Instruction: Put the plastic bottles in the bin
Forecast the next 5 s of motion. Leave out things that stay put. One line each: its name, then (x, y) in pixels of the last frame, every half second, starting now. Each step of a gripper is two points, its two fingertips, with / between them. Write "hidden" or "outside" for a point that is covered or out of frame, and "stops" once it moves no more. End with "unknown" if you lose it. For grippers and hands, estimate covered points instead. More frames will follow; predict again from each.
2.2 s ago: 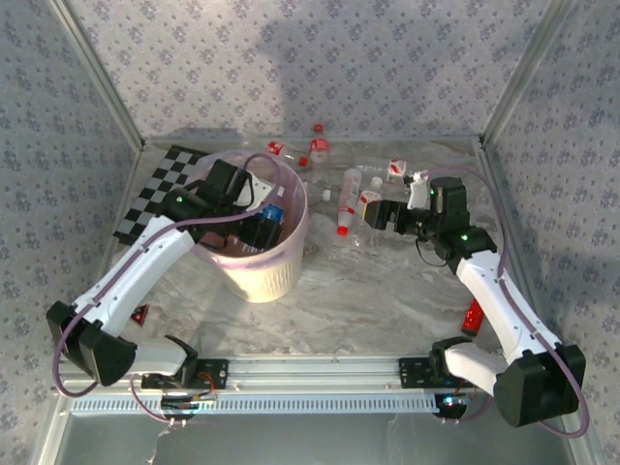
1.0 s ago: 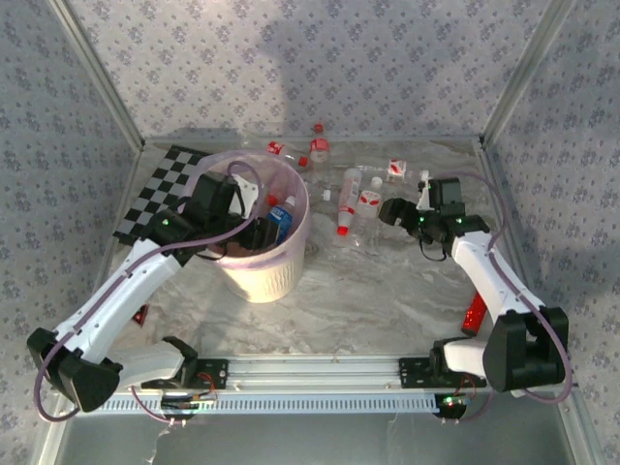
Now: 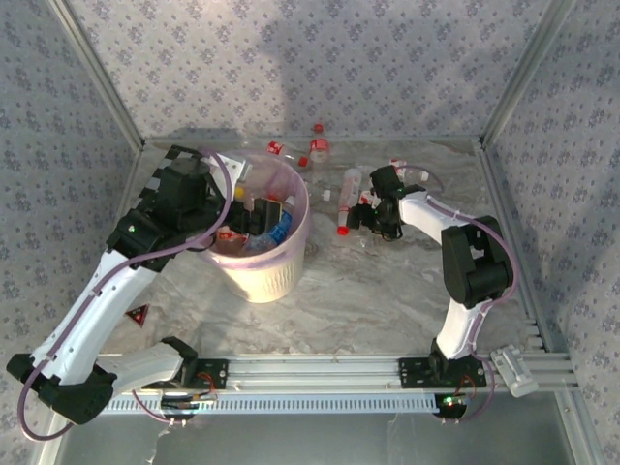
clear white-cap bottle with red-white label: (366, 211) (370, 200) (366, 193) (349, 192) (343, 192) (336, 193) (289, 192) (242, 192) (224, 201) (227, 215) (230, 230)
robot's left gripper: (244, 193)/(278, 206) (251, 189)/(283, 201) (285, 144)/(314, 150) (326, 148)/(350, 150) (338, 147)/(345, 148) (337, 145)/(345, 146) (313, 99)/(321, 102) (222, 127)/(235, 131) (216, 192)/(229, 194) (224, 209)/(236, 211) (229, 207)/(241, 209)
robot's right gripper: (353, 225)/(378, 232) (372, 225)/(386, 229) (358, 225)/(369, 220) (347, 230)/(356, 221) (348, 227)/(357, 219) (351, 226)/(380, 205) (410, 208)/(445, 213) (402, 211)/(434, 219) (401, 209)/(432, 218) (400, 208)/(429, 218) (396, 213)/(425, 224)

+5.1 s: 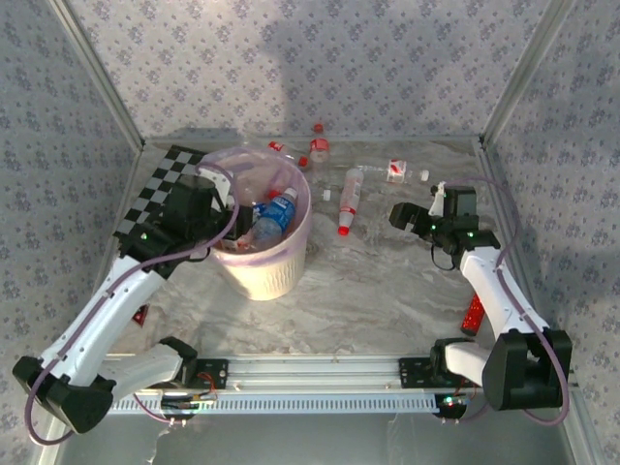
whitish red-cap bottle: (350, 201) (350, 201) (350, 201) (350, 201) (352, 201) (357, 201) (351, 193) (345, 185) (334, 172) (297, 158) (262, 164)
robot's left gripper: (225, 207)/(247, 211) (221, 176)/(235, 180) (239, 216)/(246, 217) (232, 208)/(253, 210) (229, 204)/(255, 205) (244, 184)/(272, 186) (293, 160)/(324, 166) (331, 170)/(356, 176) (341, 168)/(354, 171) (271, 131)/(284, 136) (265, 161)/(277, 167)
robot's right gripper: (395, 214)/(424, 225) (394, 212)/(423, 223) (383, 206)/(409, 215) (337, 208)/(361, 210) (344, 213)/(359, 215) (360, 214)/(368, 214) (351, 208)/(357, 205) (344, 208)/(349, 205) (339, 207)/(352, 199) (356, 204)/(381, 196) (358, 207)/(383, 200)

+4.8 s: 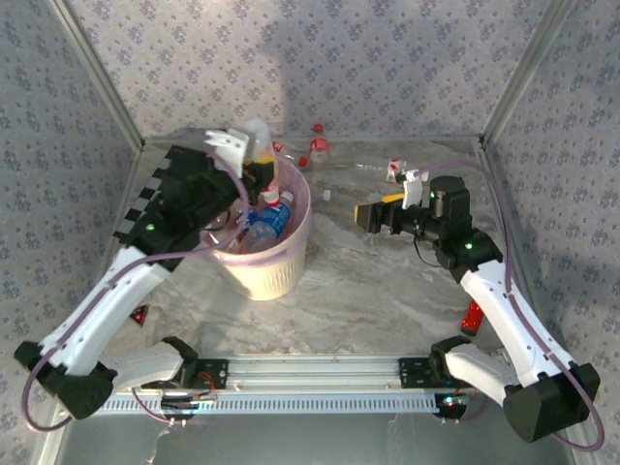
blue-label bottle: (268, 224) (270, 225) (272, 225) (272, 226) (272, 226) (272, 226) (273, 228) (273, 231) (274, 231) (278, 228) (281, 225)
whitish red-cap bottle: (263, 161) (260, 168) (257, 175) (253, 183) (250, 191) (246, 199) (245, 207) (244, 216) stops
robot's left gripper: (258, 152)/(271, 158) (262, 156)/(274, 161) (258, 157)/(269, 161) (245, 164)/(274, 176) (232, 116)/(257, 125) (248, 148)/(248, 148) (237, 183)/(238, 183) (238, 184)/(244, 184) (221, 168)/(249, 171) (221, 170)/(249, 175) (217, 173)/(245, 176)
robot's right gripper: (357, 207)/(383, 200) (356, 208)/(381, 202) (354, 208)/(379, 203) (354, 208)/(379, 203) (353, 209)/(378, 203) (352, 209)/(377, 204) (363, 207)/(390, 210) (384, 188)/(409, 203) (410, 165)/(420, 193) (405, 157)/(412, 185) (401, 163)/(405, 179)

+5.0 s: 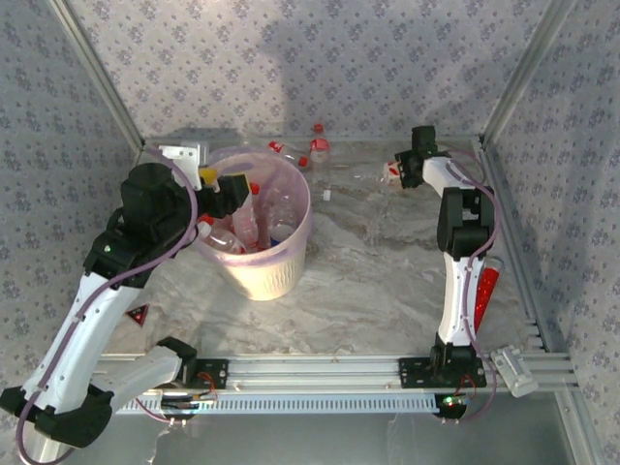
cream bin with purple liner: (253, 222) (253, 222) (253, 222) (253, 222) (253, 222) (253, 222) (254, 222) (256, 225) (262, 231) stops
blue-label bottle: (281, 225) (281, 225) (281, 225) (281, 225) (283, 229) (284, 233) (285, 233) (288, 234) (295, 239) (295, 241) (295, 244)
clear white-cap bottle with red-white label: (227, 242) (227, 242) (227, 242) (227, 242) (228, 244) (228, 244) (229, 244) (229, 244) (229, 244) (233, 247) (236, 251)
whitish red-cap bottle: (244, 219) (244, 219) (244, 219) (244, 219) (250, 218) (254, 219) (254, 219) (255, 222) (258, 227) (260, 229) (262, 231)
clear white-cap bottle with red-white label: (384, 173) (378, 163) (372, 153) (308, 158) (277, 177) (274, 188) (275, 184) (270, 184) (251, 201) (265, 197) (279, 192)
robot's left gripper: (217, 173)/(244, 176) (224, 170)/(251, 174) (180, 168)/(210, 162) (191, 187)/(211, 182) (197, 182)/(210, 179) (198, 182)/(210, 179) (202, 181)/(214, 179) (203, 183)/(213, 180) (212, 184)/(222, 181) stops
robot's right gripper: (402, 163)/(405, 179) (427, 152)/(432, 167) (400, 126)/(412, 132) (312, 128)/(324, 118) (248, 171)/(257, 158) (245, 172)/(255, 159) (257, 170)/(267, 157) (262, 167)/(273, 157) (234, 195)/(242, 183) (273, 166)/(285, 154) (255, 177)/(265, 166)

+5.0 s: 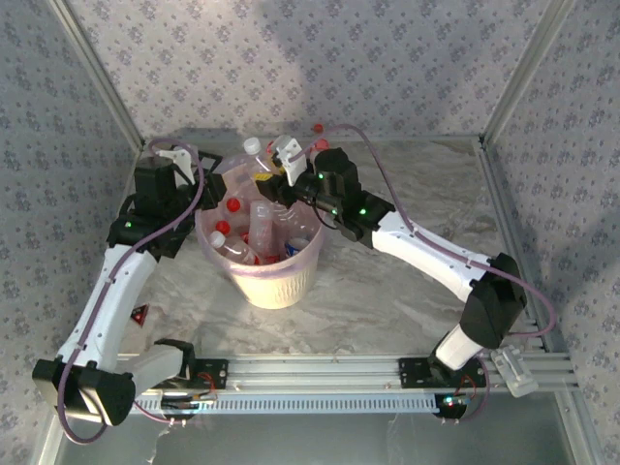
cream bin with purple liner: (263, 231) (265, 234) (266, 236) (266, 236) (266, 236) (268, 236) (270, 236) (271, 236) (328, 235) (358, 233) (359, 233)
blue-label bottle: (295, 244) (298, 249) (300, 252) (301, 251) (301, 250) (301, 253) (302, 253) (303, 253) (353, 258) (375, 260) (375, 260)
clear white-cap bottle with red-white label: (236, 251) (237, 254) (237, 256) (237, 256) (237, 256) (238, 256) (239, 256) (240, 256) (294, 244) (320, 236) (321, 235)
whitish red-cap bottle: (262, 231) (265, 234) (267, 236) (267, 236) (267, 236) (268, 237) (269, 237) (270, 237) (327, 234) (356, 232) (357, 232)
clear white-cap bottle with red-white label: (279, 192) (276, 197) (273, 203) (266, 209) (263, 217) (265, 226) (267, 226) (268, 227) (327, 222) (353, 217) (353, 217)
robot's left gripper: (213, 183)/(222, 181) (219, 184)/(228, 183) (218, 185)/(227, 183) (197, 173)/(217, 171) (214, 159)/(229, 158) (204, 193)/(219, 194) (201, 190)/(227, 190) (218, 191)/(238, 191) (290, 172)/(306, 174) (326, 138)/(357, 150) (241, 101)/(272, 90)
robot's right gripper: (255, 177)/(265, 166) (274, 188)/(288, 174) (281, 187)/(299, 169) (311, 162)/(335, 152) (344, 169)/(370, 167) (360, 165)/(384, 171) (335, 180)/(356, 190) (347, 180)/(367, 194) (448, 175)/(466, 197) (463, 178)/(476, 204) (461, 178)/(474, 204)

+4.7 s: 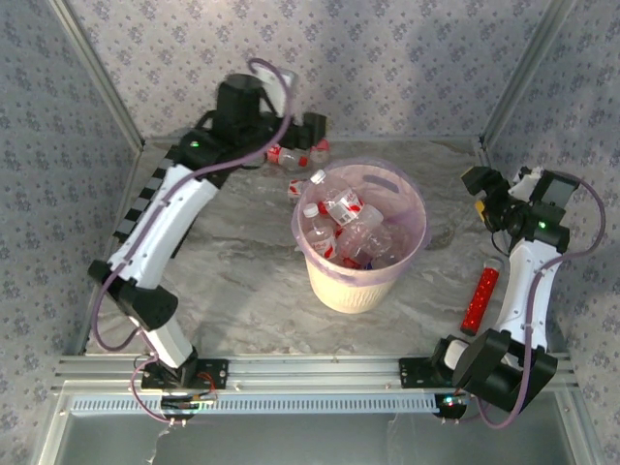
clear red-label cola bottle: (273, 152) (273, 152) (273, 152) (273, 152) (268, 156) (254, 101) (310, 112) (356, 163) (377, 192) (375, 199) (374, 205)
robot's left gripper: (285, 111)/(321, 120) (250, 128)/(272, 108) (263, 155)/(276, 130) (265, 168)/(278, 143) (265, 163)/(273, 149) (248, 104)/(258, 92) (301, 99)/(316, 92) (351, 173)/(367, 170) (355, 178)/(389, 177) (299, 149)/(316, 145) (235, 169)/(249, 162)
robot's right gripper: (465, 177)/(477, 202) (455, 184)/(468, 209) (444, 197)/(459, 221) (443, 198)/(459, 222) (443, 201)/(459, 225) (446, 185)/(461, 208) (442, 180)/(457, 201) (437, 169)/(454, 188) (413, 159)/(438, 172) (363, 162)/(378, 160) (348, 193)/(361, 191)

